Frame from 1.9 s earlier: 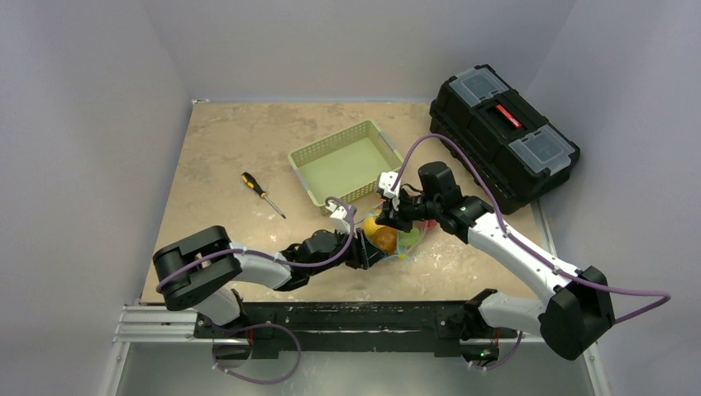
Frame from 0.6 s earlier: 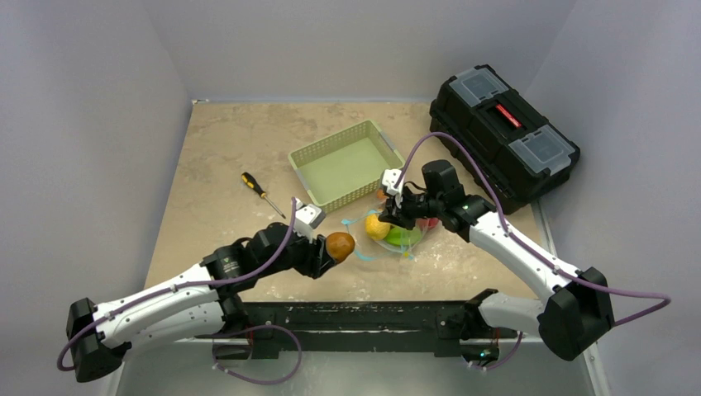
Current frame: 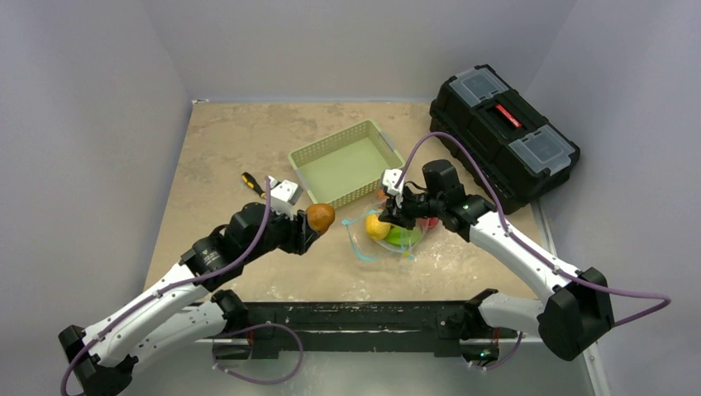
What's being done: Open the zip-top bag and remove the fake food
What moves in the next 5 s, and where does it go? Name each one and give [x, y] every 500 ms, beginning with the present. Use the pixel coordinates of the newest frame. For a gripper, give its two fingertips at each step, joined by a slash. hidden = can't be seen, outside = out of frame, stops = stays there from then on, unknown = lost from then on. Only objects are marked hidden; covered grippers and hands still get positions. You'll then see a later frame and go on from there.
brown fake potato: [319, 218] [310, 198] [307, 182] [315, 179] [326, 176] [334, 174] [332, 176] [325, 187] stops
robot's left gripper: [303, 225]/[317, 232] [295, 209]/[310, 213] [293, 194]/[308, 194] [302, 181]/[317, 180] [309, 184]/[324, 183] [303, 182]/[328, 180] [290, 189]/[317, 190] [303, 216]/[327, 223] [323, 243]/[343, 259] [345, 248]/[364, 271] [354, 245]/[374, 269]

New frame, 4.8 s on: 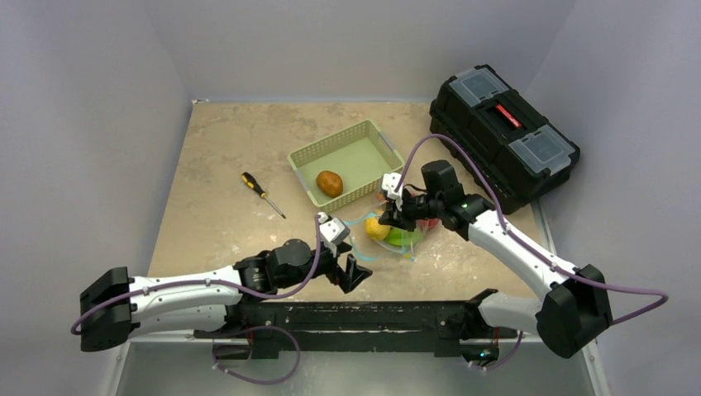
clear zip-top bag: [396, 228] [397, 228] [398, 228] [401, 226] [403, 225] [404, 222] [407, 222] [408, 221] [409, 220] [409, 220] [403, 222]
yellow fake pear: [377, 229] [377, 227] [377, 226] [376, 224] [377, 223] [377, 222] [381, 213] [381, 210] [378, 212] [377, 214] [370, 226]
robot's left gripper: [352, 246]/[371, 270] [357, 244]/[377, 262] [365, 237]/[386, 243] [363, 231]/[385, 231] [363, 228]/[388, 228] [362, 226]/[386, 226] [368, 219]/[391, 225] [367, 215]/[389, 222] [367, 213]/[390, 220] [370, 214]/[389, 218] [359, 219]/[378, 226]
robot's right gripper: [379, 221]/[379, 220] [379, 222]/[379, 220] [378, 223]/[378, 222] [378, 223]/[378, 222] [378, 221]/[378, 219] [380, 218]/[380, 217] [386, 213]/[388, 201] [392, 185]/[394, 184] [388, 206]/[389, 204] stops

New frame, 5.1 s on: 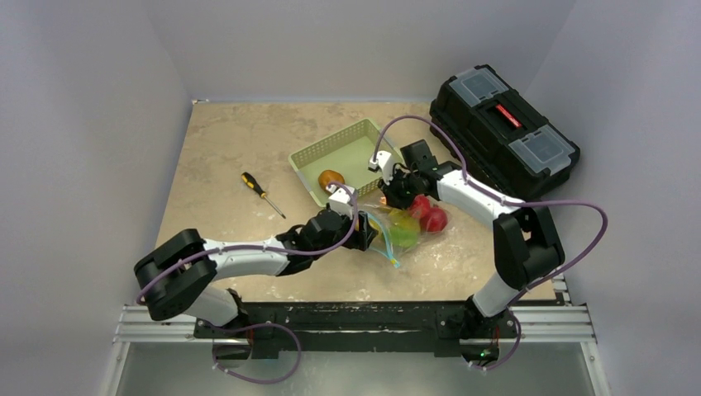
yellow fake pear: [368, 229] [356, 232] [332, 231] [326, 211] [320, 190] [318, 182] [320, 180] [321, 177] [318, 173] [315, 169] [314, 167]
robot's left gripper: [357, 224]/[375, 230] [346, 228]/[364, 237] [318, 227]/[337, 236] [305, 202]/[325, 207] [304, 186]/[323, 187] [305, 181]/[323, 180] [307, 175]/[325, 174] [309, 172]/[328, 170] [316, 161]/[335, 159] [304, 156]/[331, 156] [285, 168]/[315, 168]

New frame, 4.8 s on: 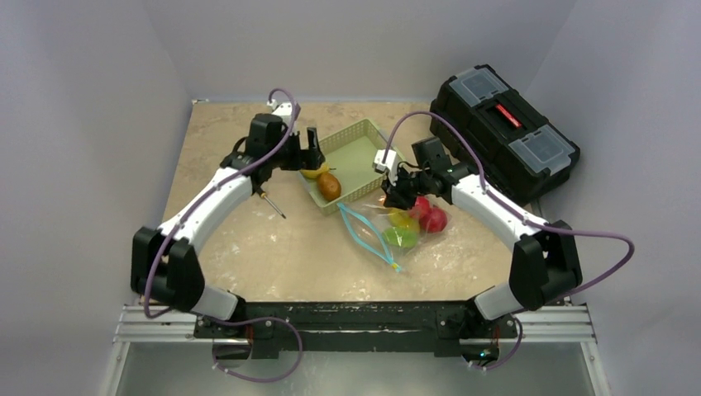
robot's left gripper: [294, 157]/[323, 159] [287, 193]/[314, 195] [317, 229]/[339, 240] [341, 239]/[360, 246] [347, 243]/[365, 248] [351, 246]/[367, 254] [351, 246]/[367, 257] [345, 241]/[362, 255] [343, 237]/[359, 256] [354, 234]/[367, 248] [369, 245]/[375, 244]
robot's right gripper: [384, 205]/[385, 202] [385, 211]/[385, 206] [392, 234]/[390, 225] [396, 236]/[394, 224] [401, 244]/[396, 226] [402, 247]/[396, 228] [402, 247]/[396, 226] [402, 248]/[396, 226] [403, 249]/[396, 228] [401, 247]/[396, 226] [399, 234]/[398, 219]

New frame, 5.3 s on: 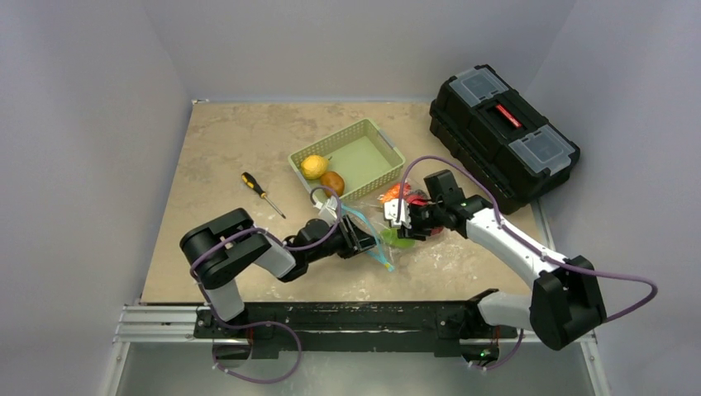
robot's left gripper: [374, 243]/[379, 240] [378, 239]/[386, 233] [382, 243]/[395, 232] [387, 237]/[388, 236] [379, 237]/[383, 235] [386, 239]/[393, 235] [384, 243]/[396, 238] [381, 243]/[397, 237] [378, 244]/[394, 236] [374, 245]/[390, 239] [373, 247]/[389, 241]
robot's right gripper: [399, 235]/[397, 222] [398, 236]/[397, 225] [398, 238]/[397, 228] [400, 241]/[399, 232] [401, 239]/[398, 220] [419, 251]/[414, 233] [416, 250]/[412, 237] [405, 248]/[403, 241] [401, 248]/[400, 235] [403, 247]/[402, 241] [393, 239]/[393, 238]

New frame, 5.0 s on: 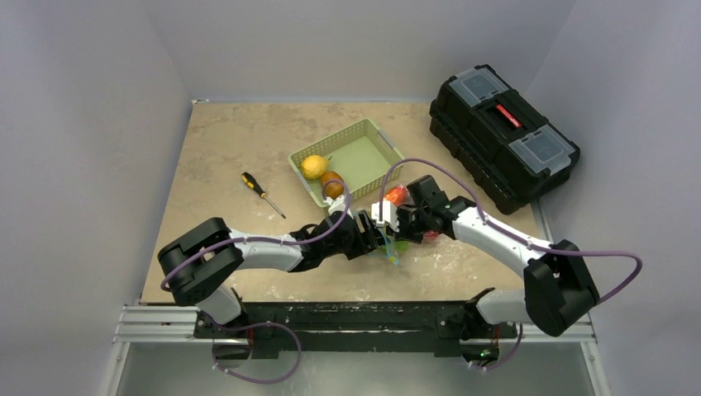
clear zip-top bag: [404, 226] [401, 228] [398, 229] [400, 230] [400, 234] [398, 235] [392, 236] [388, 237] stops
green fake fruit: [392, 245] [387, 248] [386, 247] [382, 249] [374, 251] [370, 250] [358, 248] [353, 249] [351, 245] [346, 241] [333, 236]
red fake apple: [428, 229] [426, 229] [429, 228] [429, 234] [427, 243] [427, 247] stops
robot's left gripper: [372, 247]/[389, 241] [371, 251]/[385, 241] [365, 251]/[378, 239] [372, 251]/[386, 238] [366, 254]/[378, 243] [373, 248]/[378, 243] [360, 244]/[368, 238] [353, 240]/[361, 236] [351, 237]/[359, 233] [339, 236]/[347, 232] [320, 228]/[328, 223]
robot's right gripper: [394, 239]/[394, 238] [388, 241]/[388, 239] [400, 242]/[401, 235] [400, 253]/[400, 250] [395, 258]/[394, 257] [393, 260]/[393, 257] [391, 258]/[390, 246] [391, 257]/[390, 244] stops

